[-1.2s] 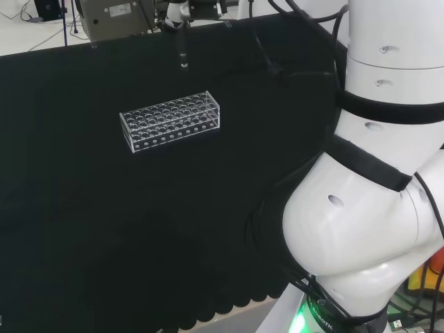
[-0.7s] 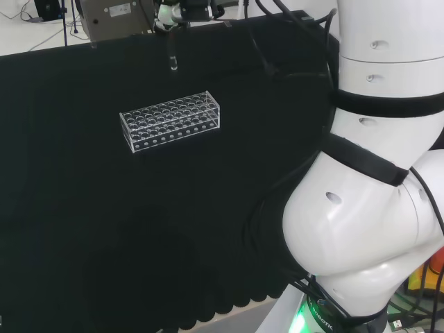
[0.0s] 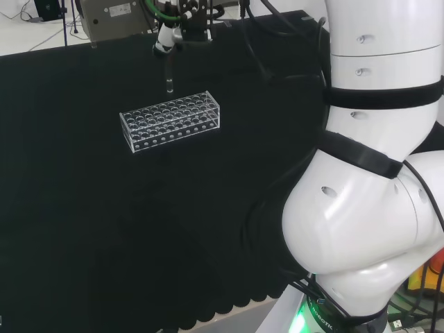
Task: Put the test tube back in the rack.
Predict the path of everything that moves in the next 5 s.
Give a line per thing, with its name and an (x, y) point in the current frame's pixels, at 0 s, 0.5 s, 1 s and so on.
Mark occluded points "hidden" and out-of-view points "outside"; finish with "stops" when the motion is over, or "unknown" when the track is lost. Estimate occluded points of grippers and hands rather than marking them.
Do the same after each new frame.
clear glass test tube: (169, 67) (163, 76) (166, 79) (168, 81) (168, 82) (169, 83) (169, 85) (170, 92) (170, 97) (170, 102) (169, 104)
robot's hand: (163, 51) (157, 59) (161, 63) (162, 65) (162, 66) (163, 67) (162, 66) (164, 76) (165, 82) (170, 88) (161, 98)

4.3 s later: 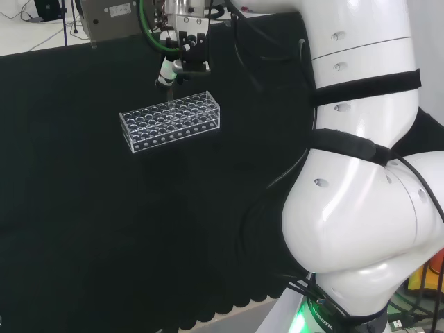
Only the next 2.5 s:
robot's hand: (170, 85) (168, 94) (159, 98) (166, 100) (151, 77) (150, 52)

